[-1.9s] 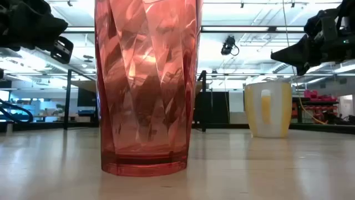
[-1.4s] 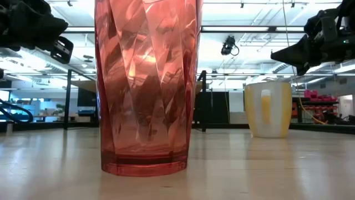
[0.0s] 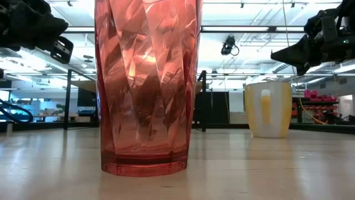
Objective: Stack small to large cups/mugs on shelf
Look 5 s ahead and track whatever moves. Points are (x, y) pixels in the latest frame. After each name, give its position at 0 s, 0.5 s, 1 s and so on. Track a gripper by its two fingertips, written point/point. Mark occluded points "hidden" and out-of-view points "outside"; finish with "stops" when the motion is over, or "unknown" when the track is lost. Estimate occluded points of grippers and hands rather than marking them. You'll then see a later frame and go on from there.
robot's left gripper: (66, 26)/(63, 24) (66, 26)/(64, 24) (66, 26)/(64, 24) (66, 26)/(63, 24) (66, 26)/(63, 24) (66, 26)/(64, 24) (66, 26)/(64, 24) (66, 26)/(63, 24) (67, 16)/(64, 13) (66, 9)/(64, 8) outside
robot's right gripper: (270, 58)/(270, 58) (270, 58)/(270, 58) (270, 58)/(270, 58) (270, 58)/(270, 58) (270, 58)/(270, 58) (270, 58)/(270, 58) (270, 56)/(270, 57) (270, 56)/(270, 57) outside outside outside

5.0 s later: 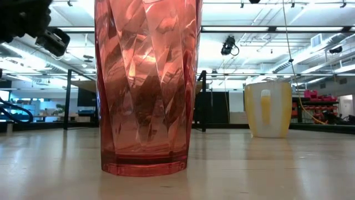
red translucent faceted tumbler: (148, 79) (148, 79) (148, 79) (148, 79) (147, 78) (146, 76) (148, 81) (152, 85) stops
robot's left gripper: outside (41, 13)/(37, 9) (47, 18)/(43, 14) (51, 26)/(46, 22) (54, 26)/(50, 22) (56, 27)/(52, 23) (64, 31)/(60, 27) (71, 41)/(69, 37) (75, 43)/(72, 41) (82, 44)/(79, 43) (81, 52)/(80, 50)
robot's right gripper: outside (258, 39)/(257, 40) (251, 69)/(250, 70) (243, 32)/(241, 36) (162, 20)/(162, 22) (148, 56)/(148, 57) (143, 94)/(143, 94) (148, 107)/(148, 107) (166, 29)/(166, 29) outside (198, 2)/(198, 3)

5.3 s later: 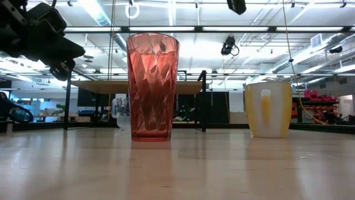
red translucent faceted tumbler: (153, 86) (153, 86) (153, 86) (153, 86) (153, 86) (153, 85) (157, 83) (163, 81) (166, 73) (167, 52) (172, 42)
robot's left gripper: (84, 52)/(83, 50) (92, 64)/(91, 62) (97, 72)/(95, 69) (100, 72)/(97, 68) (113, 75)/(108, 69) (125, 83)/(121, 78) (127, 82)/(123, 77) stops
robot's right gripper: outside (194, 6)/(195, 8) (185, 52)/(191, 61) (176, 37)/(182, 45) (175, 47)/(180, 54) (176, 41)/(181, 49) (174, 59)/(179, 66) (173, 61)/(178, 67) (174, 65)/(174, 65) (174, 33)/(174, 33) (183, 30)/(183, 30)

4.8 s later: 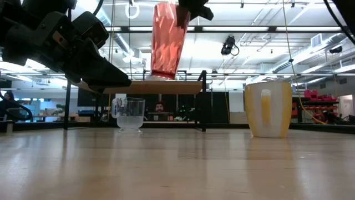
red translucent faceted tumbler: (168, 40) (179, 44) (180, 47) (181, 48) (183, 55) (181, 59) stops
robot's left gripper: (129, 83)/(125, 78) (137, 74)/(135, 70) (160, 47)/(161, 46) (155, 43)/(156, 41) (168, 53)/(169, 52) (165, 60)/(166, 59) (165, 62)/(166, 60) (167, 64)/(168, 62) stops
robot's right gripper: (178, 28)/(178, 29) (188, 34)/(188, 34) (189, 35)/(189, 35) (191, 39)/(191, 39) (193, 43)/(193, 43) (188, 51)/(188, 51) stops

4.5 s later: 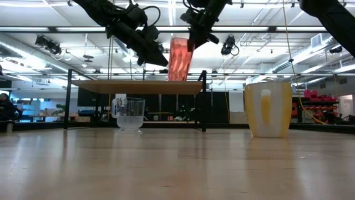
robot's left gripper: (166, 65)/(168, 63) (166, 65)/(167, 63) (162, 67)/(163, 65) (162, 67)/(163, 65) (162, 67)/(163, 65) (158, 70)/(159, 69) stops
robot's right gripper: (187, 50)/(189, 51) (186, 49)/(188, 51) (186, 49)/(188, 51) (184, 48)/(187, 50) (182, 46)/(186, 49) (190, 34)/(194, 36) (201, 53)/(205, 54) (206, 57)/(208, 58) (195, 61)/(196, 62) (190, 59)/(190, 59) (189, 58)/(190, 59)

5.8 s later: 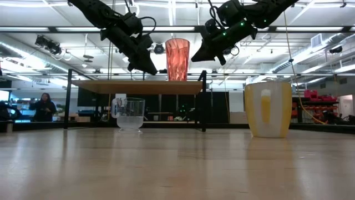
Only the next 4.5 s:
robot's left gripper: (155, 74)/(157, 72) (151, 74)/(152, 72) (144, 68)/(146, 66) (141, 69)/(142, 67) (136, 70)/(137, 68) (128, 67)/(129, 66) (124, 67)/(125, 66) (124, 66)/(125, 65) (127, 63)/(127, 62) (124, 48)/(125, 47)

